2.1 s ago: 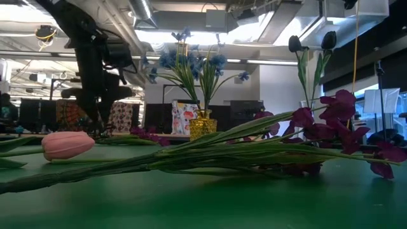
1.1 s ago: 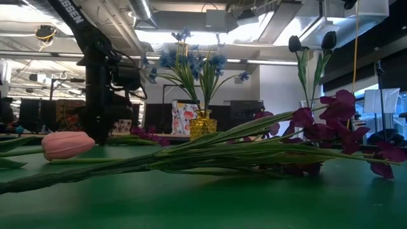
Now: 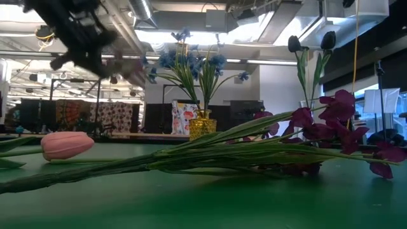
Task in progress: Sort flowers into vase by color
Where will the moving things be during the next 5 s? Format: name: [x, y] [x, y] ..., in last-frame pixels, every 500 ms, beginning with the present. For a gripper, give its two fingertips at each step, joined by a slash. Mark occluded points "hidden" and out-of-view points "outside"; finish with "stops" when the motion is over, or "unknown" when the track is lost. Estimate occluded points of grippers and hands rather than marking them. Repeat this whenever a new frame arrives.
purple flower bunch: [105, 70] hidden hidden hidden hidden hidden hidden hidden [305, 11] [304, 17] [304, 27]
robot's left gripper: [106, 78]/[106, 78] outside outside outside outside outside outside outside outside outside outside
robot's right gripper: outside outside outside outside outside outside outside outside outside outside [294, 16]/[294, 17]

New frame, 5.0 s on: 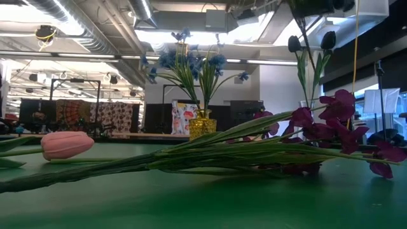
purple flower bunch: [304, 27] [302, 34] [304, 38] [306, 43] [306, 45] [306, 45] [307, 44] [308, 42] [307, 49] [308, 57] [312, 69]
robot's right gripper: [294, 16]/[294, 17] [299, 44]/[300, 44] [290, 38]/[291, 38] [298, 42]/[298, 42] [297, 53]/[298, 53] [299, 35]/[300, 35] [316, 22]/[318, 22] [304, 38]/[305, 38] [298, 54]/[299, 54] [296, 55]/[300, 56] [302, 57]/[313, 59]

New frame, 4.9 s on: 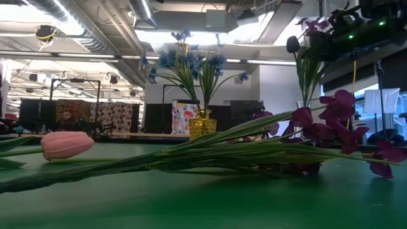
pink tulip: [162, 160] [162, 160] [162, 160] [162, 160] [162, 160] [162, 160] [162, 160] [162, 160] [162, 160] [162, 160] [160, 132]
robot's left gripper: outside outside outside outside [196, 2]/outside [184, 54]/[189, 41] [185, 97]/[192, 90] [182, 116]/[189, 114] [178, 144]/[186, 143] [176, 159]/[188, 160] [172, 162]/[176, 163]
robot's right gripper: [301, 57]/[311, 59] [306, 53]/[319, 57] [306, 34]/[317, 45] [317, 11]/[328, 23] outside outside outside outside outside outside outside

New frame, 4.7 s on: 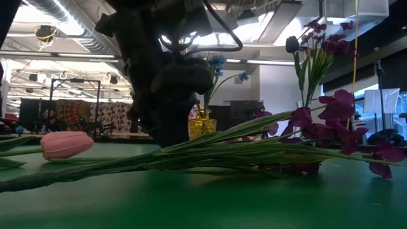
pink tulip: [162, 160] [159, 113] [155, 66] [153, 29] hidden hidden hidden hidden hidden hidden [211, 27]
pink tulip: [45, 149] [42, 148] [39, 147] stops
robot's left gripper: [173, 161]/[182, 163] [169, 157]/[169, 158] [184, 79]/[184, 79] outside outside outside outside outside outside outside outside
robot's right gripper: outside outside outside outside outside outside outside outside outside [224, 8]/[224, 8] [213, 32]/[213, 32]

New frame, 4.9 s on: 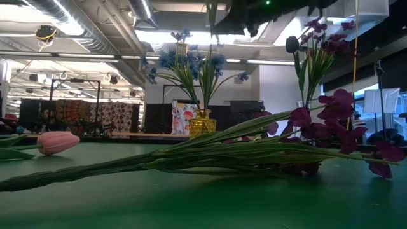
pink tulip: [212, 25] [210, 36] [208, 46] [207, 52] [200, 53] [196, 54] stops
pink tulip: [36, 146] [36, 146] [36, 146] [36, 146] [36, 146] [36, 146] [36, 146] [36, 146] [37, 146] [39, 147] [60, 103]
robot's left gripper: outside outside [162, 6]/outside [163, 3]/outside [151, 15]/[156, 4] [93, 74]/[97, 67] outside outside outside outside outside
robot's right gripper: [213, 32]/[213, 32] [210, 42]/[210, 42] [206, 58]/[206, 58] [209, 63]/[212, 65] [236, 48]/[240, 55] [250, 10]/[250, 23] stops

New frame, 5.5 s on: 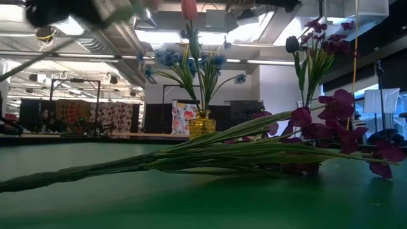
pink tulip: [92, 29] hidden hidden hidden [227, 11] [220, 15] [215, 17] [213, 19] [232, 27] [238, 32] [230, 34]
robot's left gripper: [102, 32]/[103, 31] outside outside outside outside outside outside outside outside outside outside
robot's right gripper: outside/[256, 1] outside outside outside outside outside outside outside outside [245, 4]/[245, 4] [230, 27]/[230, 27]

